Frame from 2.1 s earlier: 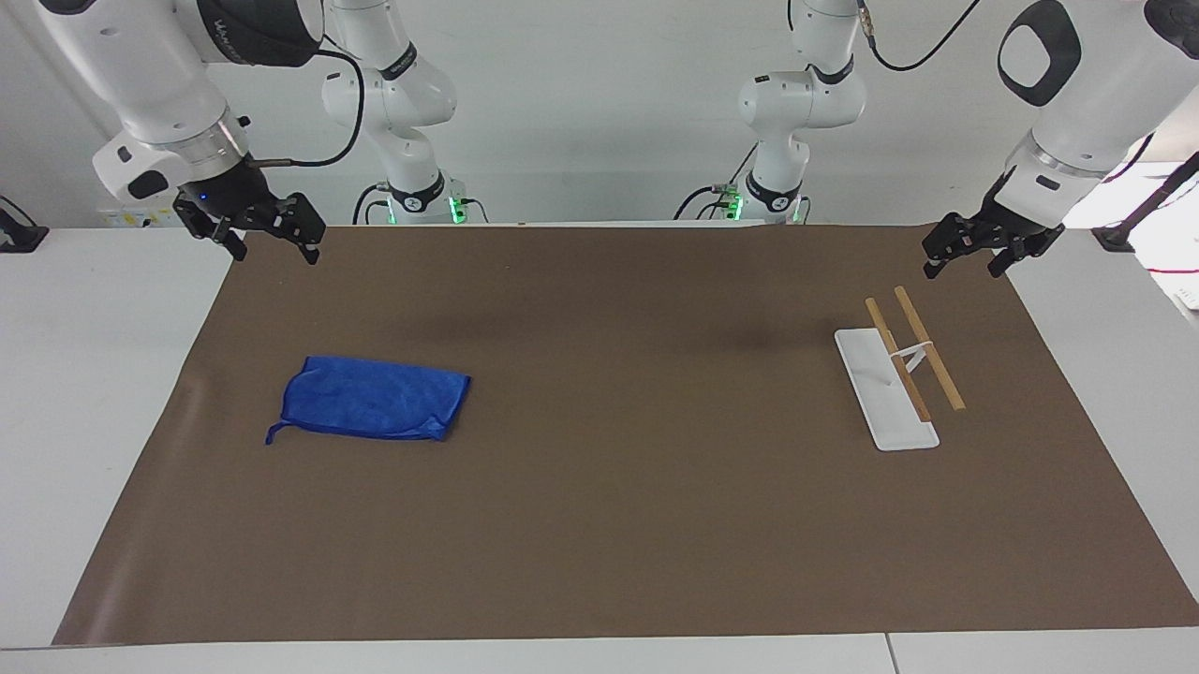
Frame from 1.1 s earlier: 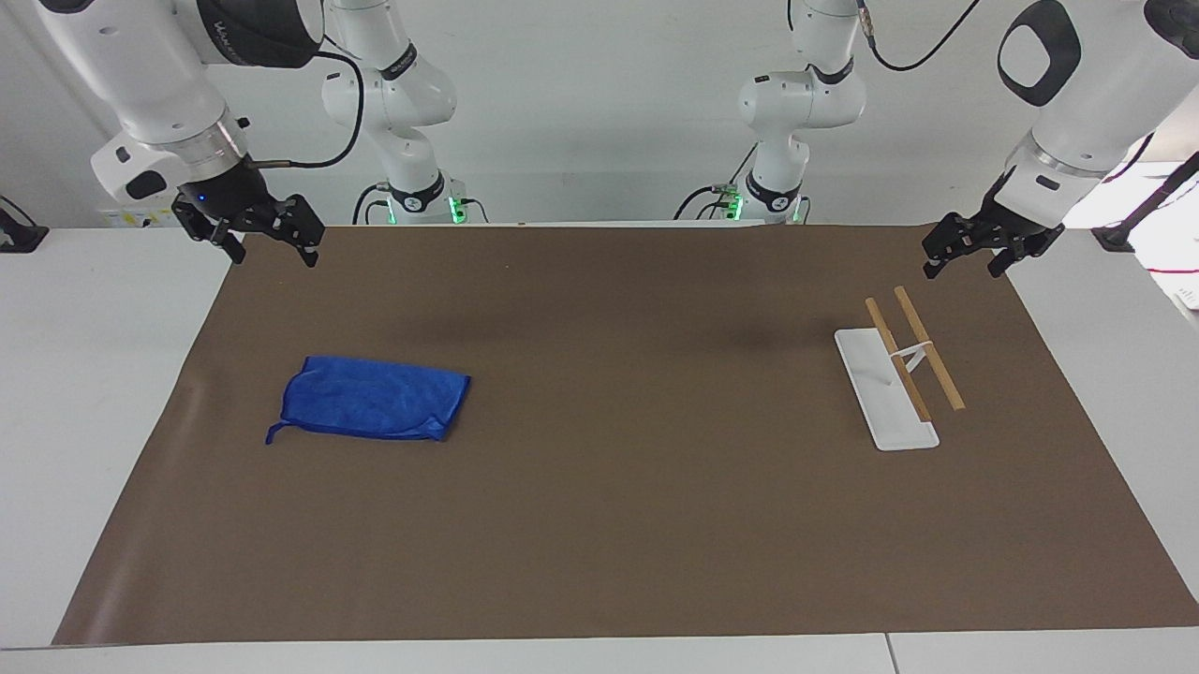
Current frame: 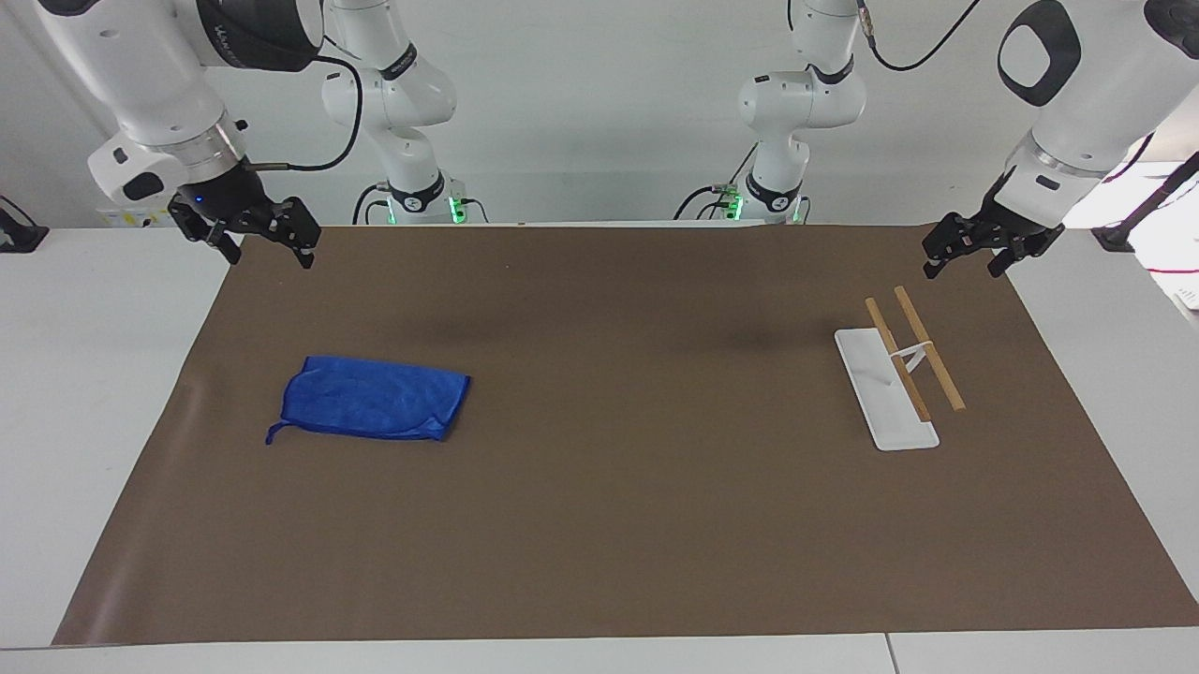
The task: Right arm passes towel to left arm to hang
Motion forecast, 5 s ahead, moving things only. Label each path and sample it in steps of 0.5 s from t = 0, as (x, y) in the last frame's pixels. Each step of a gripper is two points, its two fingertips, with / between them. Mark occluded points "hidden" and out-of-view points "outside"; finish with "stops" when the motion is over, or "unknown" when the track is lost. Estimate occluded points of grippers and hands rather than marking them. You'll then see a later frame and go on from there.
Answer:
blue towel: (373, 399) (373, 399) (373, 399) (373, 399) (373, 399) (373, 399) (373, 400) (386, 401) (411, 402) (502, 392) (626, 361)
robot's left gripper: (933, 273)/(992, 271) (933, 273)/(992, 271) (933, 273)/(992, 271) (933, 273)/(992, 271) (933, 273)/(992, 271) (932, 273)/(992, 271) (934, 274)/(994, 272) (935, 274)/(994, 272) (935, 274)/(995, 272) (931, 276)/(991, 274) (913, 290)/(971, 286)
robot's right gripper: (238, 259)/(306, 263) (239, 260)/(307, 264) (237, 260)/(305, 265) (251, 287)/(315, 292) (296, 361)/(351, 364) (313, 388)/(366, 386) (322, 397)/(371, 394) (348, 400)/(356, 400) (378, 376)/(380, 376) (492, 359)/(494, 359) (622, 339)/(623, 340)

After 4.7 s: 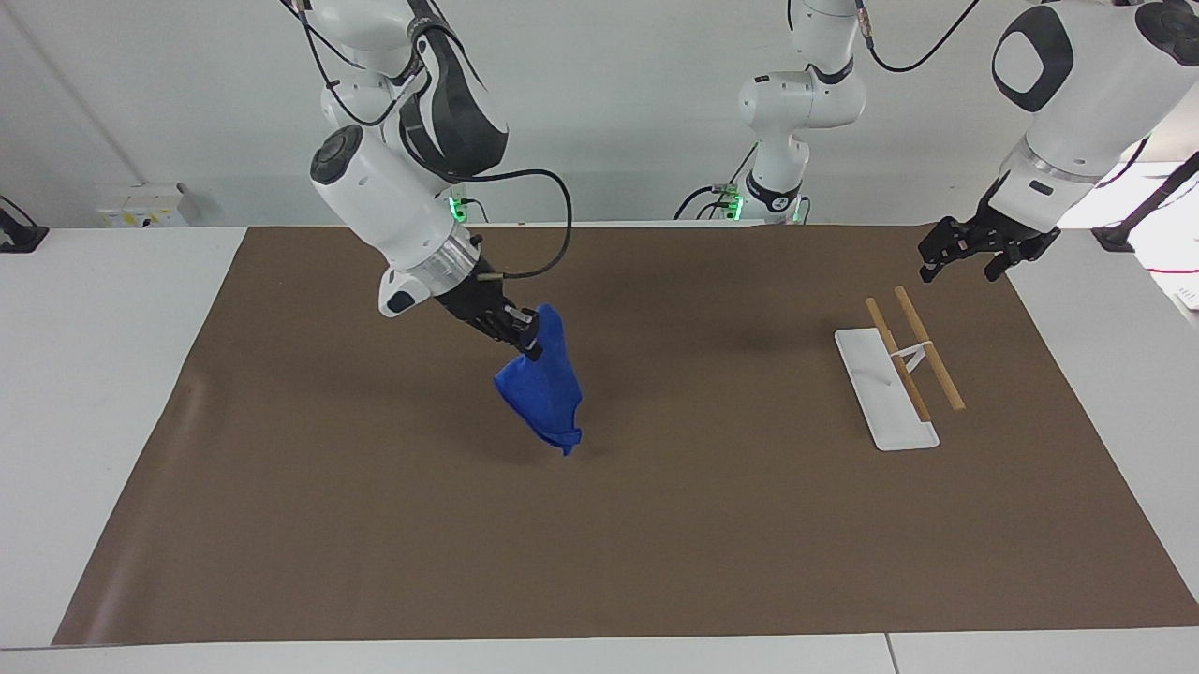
blue towel: (541, 386) (667, 349) (706, 328) (730, 316) (732, 315) (735, 317) (740, 319) (751, 324) (836, 390) (866, 383) (917, 386)
robot's left gripper: (929, 277)/(989, 275) (881, 303)/(935, 295) (800, 338)/(830, 313) (790, 348)/(790, 309) (771, 354)/(758, 310) (759, 353)/(751, 327) (767, 344)/(767, 343) (803, 353)/(802, 352) (847, 366)/(847, 365) (921, 370)/(921, 369) (997, 363)/(996, 362)
robot's right gripper: (535, 356)/(537, 356) (659, 325)/(660, 326) (712, 298)/(712, 299) (732, 289)/(732, 290) (732, 288)/(732, 290) (731, 292)/(731, 294) (733, 294)/(733, 296) (732, 295)/(733, 299) (652, 336)/(678, 343) (505, 380)/(546, 387) (363, 358)/(419, 368)

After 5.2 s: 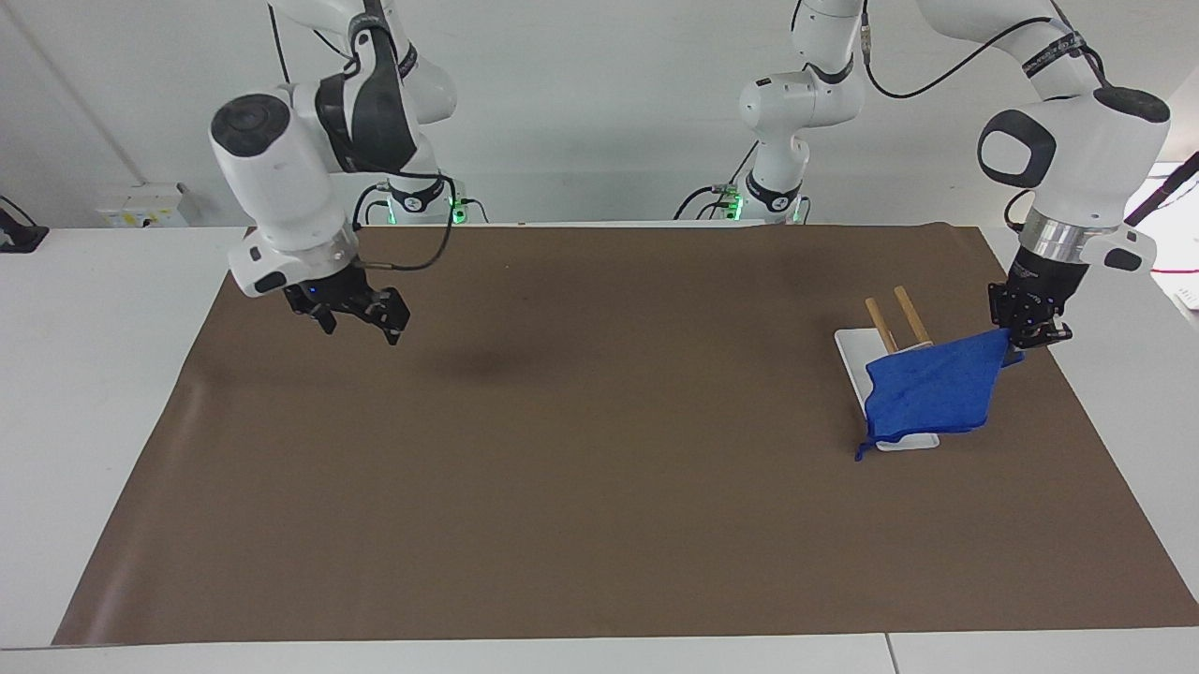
robot's left gripper: (1006, 358)/(1005, 357) (1017, 349)/(1016, 348) (1017, 347)/(1017, 346) (998, 345)/(997, 343) (1004, 345)/(982, 328) (1042, 355)/(1001, 321) (980, 364)/(975, 330) (971, 320)/(1003, 295) (959, 277)/(1010, 263) (944, 260)/(1000, 254) (932, 247)/(991, 244)
robot's right gripper: (332, 329)/(391, 339) (224, 232)/(294, 242) (232, 242)/(302, 251) (231, 234)/(300, 241) (240, 231)/(310, 236) stops

